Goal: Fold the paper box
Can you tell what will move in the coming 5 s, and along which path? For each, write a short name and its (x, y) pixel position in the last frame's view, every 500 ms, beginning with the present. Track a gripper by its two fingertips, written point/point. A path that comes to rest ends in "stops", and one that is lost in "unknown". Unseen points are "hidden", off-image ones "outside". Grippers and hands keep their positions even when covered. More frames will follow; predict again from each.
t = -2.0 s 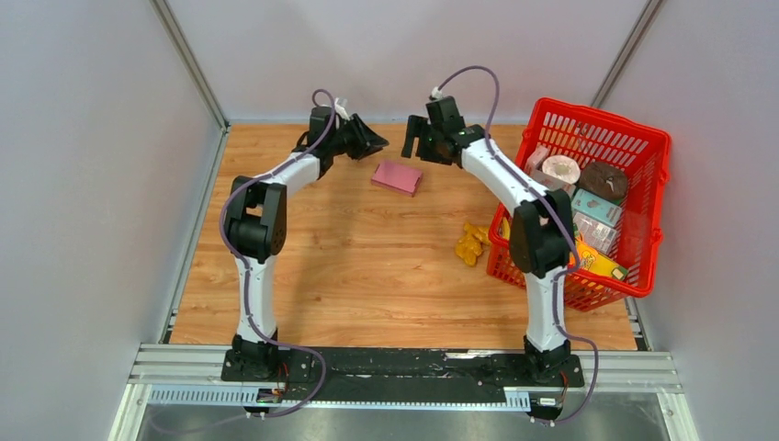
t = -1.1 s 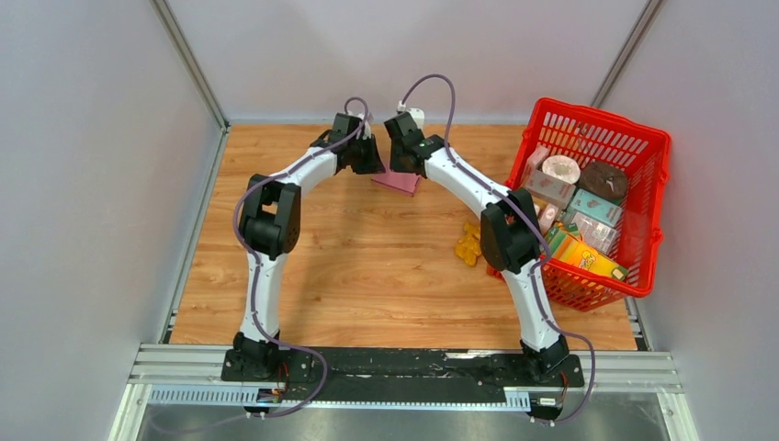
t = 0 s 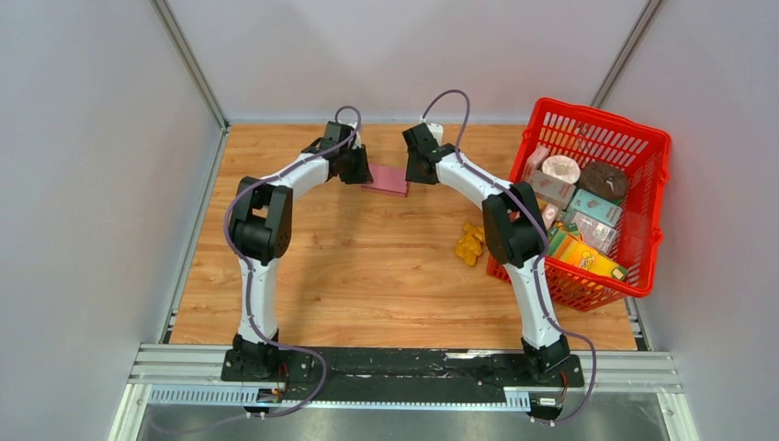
pink paper box: (386, 180) (386, 180) (386, 180) (377, 179) (370, 177) (365, 173) (415, 145) (456, 107) (448, 115) (442, 119) (443, 122)
robot's left gripper: (367, 180)/(371, 180) (361, 158)/(368, 157) (364, 174)/(365, 174) (355, 177)/(355, 177) (347, 180)/(347, 180) (344, 183)/(345, 183) (326, 168)/(335, 166) (336, 189)/(345, 187) stops
robot's right gripper: (415, 178)/(425, 179) (411, 178)/(420, 180) (410, 177)/(420, 180) (399, 178)/(415, 185) (384, 172)/(401, 180) (375, 165)/(380, 167) (411, 140)/(419, 140) (448, 114)/(455, 111) (435, 113)/(451, 102) (423, 134)/(447, 116) (390, 120)/(425, 118)

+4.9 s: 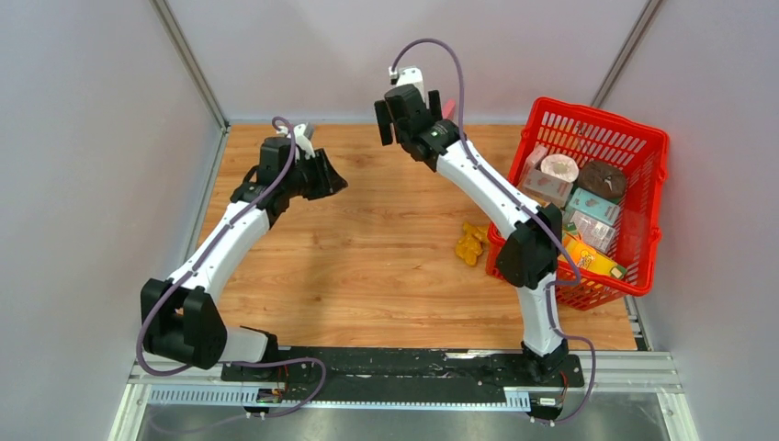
red plastic basket with groceries: (581, 202) (577, 200) (576, 200) (576, 200) (576, 200) (582, 199) (588, 199) (600, 204) (611, 208) (618, 211) (618, 211)
robot's left gripper: (337, 185)/(346, 183) (327, 187)/(336, 185) (328, 191)/(337, 189) (302, 181)/(312, 177) (301, 176)/(311, 172) (305, 176)/(315, 173) (307, 176)/(317, 174) (310, 182)/(319, 179) (310, 187)/(319, 185) (314, 190)/(323, 187) (315, 183)/(325, 180)
robot's right gripper: (395, 130)/(430, 123) (380, 124)/(412, 126) (382, 157)/(411, 147) (351, 180)/(385, 172) (382, 187)/(403, 186) (470, 201)/(482, 202) (507, 213)/(521, 217) (448, 179)/(482, 183) (412, 147)/(442, 153) (430, 125)/(456, 136) (437, 128)/(454, 134)

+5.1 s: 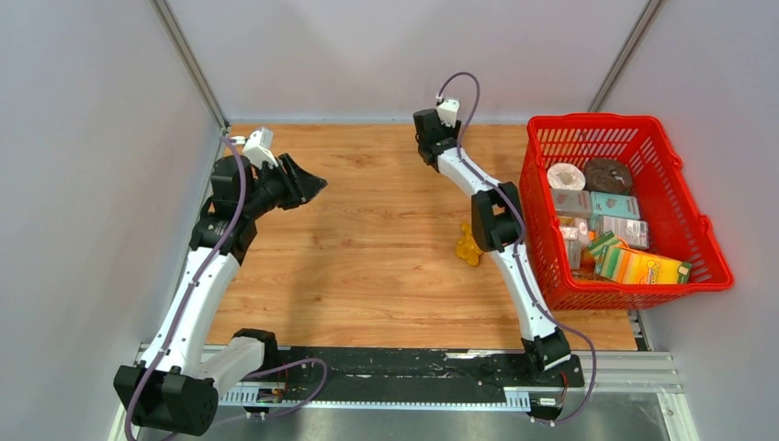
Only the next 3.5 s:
pink paper box: hidden hidden (441, 126) (436, 144) (427, 147) hidden (431, 134) (430, 137)
robot's right gripper: (441, 138)/(454, 141) (451, 138)/(458, 137) (445, 145)/(456, 138) (443, 145)/(473, 133) (449, 150)/(453, 150) (441, 168)/(441, 168) (426, 154)/(427, 154) (434, 156)/(449, 153)

